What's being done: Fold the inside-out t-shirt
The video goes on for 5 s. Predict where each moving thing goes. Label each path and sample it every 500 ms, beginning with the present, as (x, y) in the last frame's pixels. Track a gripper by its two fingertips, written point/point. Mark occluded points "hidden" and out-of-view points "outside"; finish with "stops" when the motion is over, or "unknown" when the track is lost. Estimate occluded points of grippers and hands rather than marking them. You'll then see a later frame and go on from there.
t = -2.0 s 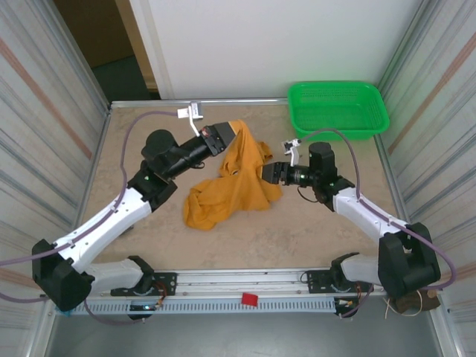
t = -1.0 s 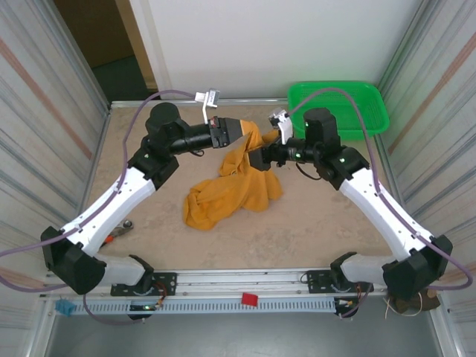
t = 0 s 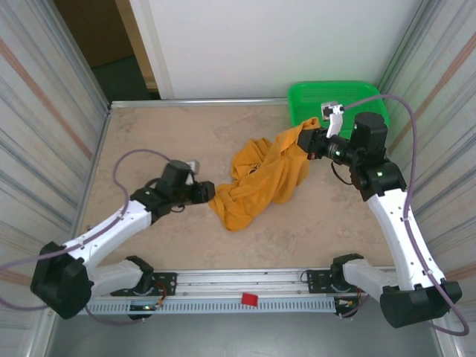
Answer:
orange t-shirt: (263, 175) (266, 175) (267, 175) (264, 153) (260, 122) (259, 127) (259, 131) (286, 112) (259, 165) (244, 176) (238, 167)
robot's left gripper: (201, 191)/(213, 190) (211, 204)/(222, 205) (220, 202)/(230, 203) (206, 186)/(206, 186) (138, 45)/(138, 45) (120, 49)/(120, 49) (133, 50)/(133, 50) (104, 85)/(104, 85) (142, 86)/(142, 86) (168, 111)/(168, 111) (156, 94)/(167, 89)
robot's right gripper: (296, 132)/(296, 132) (301, 132)/(301, 132) (302, 132)/(302, 132) (324, 122)/(325, 122) (397, 46)/(397, 46) (418, 38)/(418, 38) (386, 49)/(386, 49) (413, 62)/(413, 62) (381, 54)/(382, 54) (279, 96)/(279, 96) (262, 75)/(277, 80)

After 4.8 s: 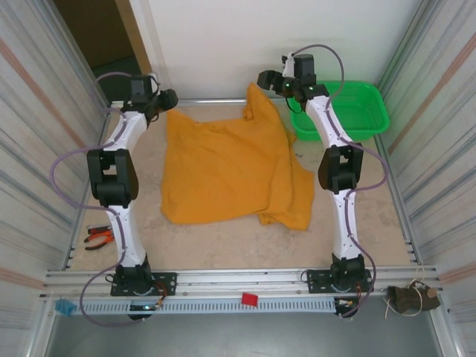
robot's left gripper: (164, 100)/(173, 97) (157, 112)/(169, 107) (167, 210)/(178, 202) (169, 217)/(181, 208) (174, 174)/(174, 174) (169, 172)/(177, 169) (168, 205)/(178, 199) (177, 194)/(177, 194) (182, 166)/(183, 166) (186, 161)/(193, 157) (188, 184)/(195, 181)
robot's right gripper: (260, 79)/(273, 84) (280, 105)/(295, 110) (291, 203)/(309, 210) (290, 220)/(302, 224) (301, 193)/(301, 193) (308, 187)/(308, 187) (308, 184)/(308, 184) (309, 184)/(309, 184) (308, 181)/(308, 181) (307, 169)/(307, 169) (308, 184)/(308, 184)

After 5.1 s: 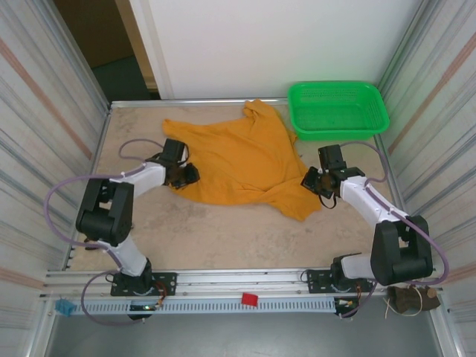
orange t-shirt: (242, 160) (242, 160) (242, 160) (242, 160) (239, 163) (232, 169) (228, 171) stops
robot's left gripper: (193, 179)/(197, 178) (206, 184)/(215, 185) (176, 175)/(186, 171) (184, 180)/(191, 178) (188, 173)/(189, 173) (162, 204)/(171, 200) (167, 195)/(174, 191) (173, 192)/(180, 189) (172, 194)/(179, 191) (175, 191)/(175, 191) (165, 182)/(165, 182)
robot's right gripper: (307, 184)/(307, 184) (304, 185)/(310, 189) (308, 157)/(323, 166) (303, 190)/(319, 198) (305, 195)/(319, 203) (303, 194)/(317, 202) (300, 201)/(313, 208) (301, 207)/(315, 214) stops

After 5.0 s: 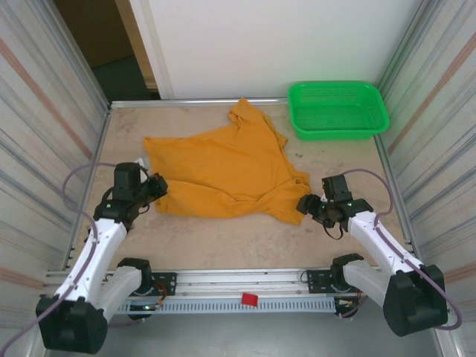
orange t-shirt: (228, 170) (228, 170) (229, 170) (231, 173) (234, 175) (234, 175) (233, 166) (232, 154) (228, 134) (239, 127) (238, 153)
robot's left gripper: (164, 182)/(165, 182) (161, 191)/(161, 191) (160, 187)/(160, 187) (154, 164)/(154, 164) (148, 187)/(149, 187) (149, 191)/(149, 191) (151, 190)/(151, 190) (148, 170)/(148, 170) (127, 95)/(127, 94) (85, 56)/(85, 56) (121, 51)/(121, 51)
robot's right gripper: (300, 207)/(315, 215) (293, 220)/(304, 225) (293, 213)/(293, 213) (297, 195)/(297, 195) (305, 209)/(319, 216) (311, 218)/(321, 224) (311, 222)/(318, 226) (318, 174)/(318, 174) (335, 94)/(335, 94) (412, 48)/(412, 48) (356, 27)/(356, 27)

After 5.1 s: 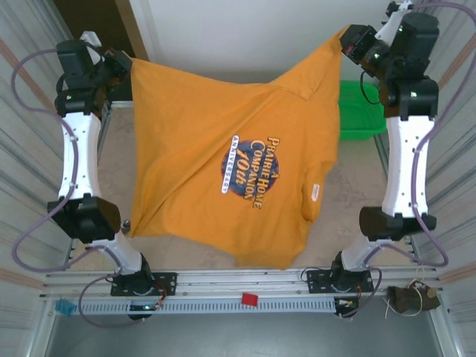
orange t-shirt: (237, 159) (245, 80) (237, 119) (230, 140) (224, 88) (225, 87) (232, 144) (235, 161) (238, 168) (235, 167) (231, 164)
robot's left gripper: (128, 58)/(128, 58) (98, 32)/(98, 32) (101, 69)/(101, 69) (119, 51)/(119, 51) (130, 27)/(130, 27) (126, 70)/(126, 70) (149, 177)/(149, 177) (150, 209)/(150, 209) (146, 211)/(146, 211) (146, 196)/(146, 195) (144, 181)/(144, 181)
robot's right gripper: (347, 31)/(347, 31) (363, 23)/(363, 23) (381, 51)/(381, 51) (338, 36)/(338, 36) (309, 22)/(309, 22) (307, 67)/(307, 67) (303, 192)/(303, 192) (323, 223)/(323, 223) (332, 233)/(332, 233) (320, 210)/(320, 210) (319, 183)/(319, 183)

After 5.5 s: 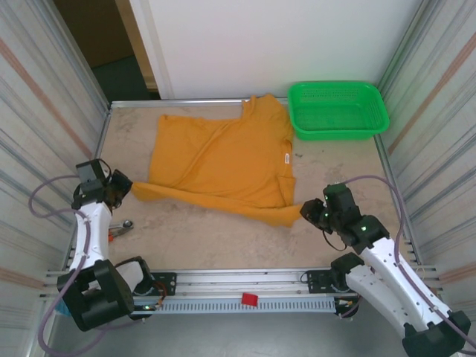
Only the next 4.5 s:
green plastic basket: (338, 110) (338, 110) (339, 110) (344, 112) (349, 113) stops
robot's left gripper: (127, 183)/(127, 183) (135, 190)/(135, 190) (139, 195)/(139, 194) stops
robot's right gripper: (303, 208)/(308, 211) (301, 143)/(315, 153) (271, 104)/(284, 112) (271, 111)/(283, 119) (273, 127)/(286, 135) (272, 172)/(286, 173) (286, 177)/(286, 177) (298, 177)/(298, 177) (299, 183)/(312, 186) (279, 175)/(291, 174)

